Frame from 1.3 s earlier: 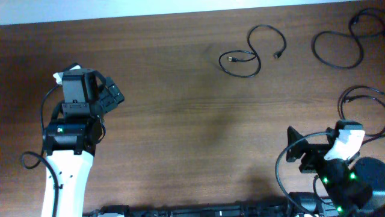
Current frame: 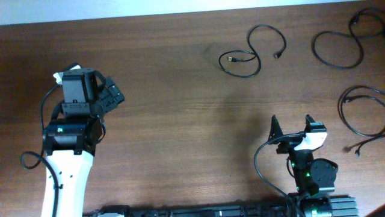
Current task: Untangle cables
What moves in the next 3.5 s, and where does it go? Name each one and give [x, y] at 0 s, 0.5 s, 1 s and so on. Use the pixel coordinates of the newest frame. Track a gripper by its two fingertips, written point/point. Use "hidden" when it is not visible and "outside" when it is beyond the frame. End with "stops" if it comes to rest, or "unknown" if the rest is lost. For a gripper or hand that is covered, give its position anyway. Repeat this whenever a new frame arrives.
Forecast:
robot's left gripper: [80, 105]/[110, 87] [80, 105]/[110, 87] [93, 102]/[124, 88] [87, 173]/[121, 158] [84, 139]/[113, 129] [92, 132]/[125, 127] stops

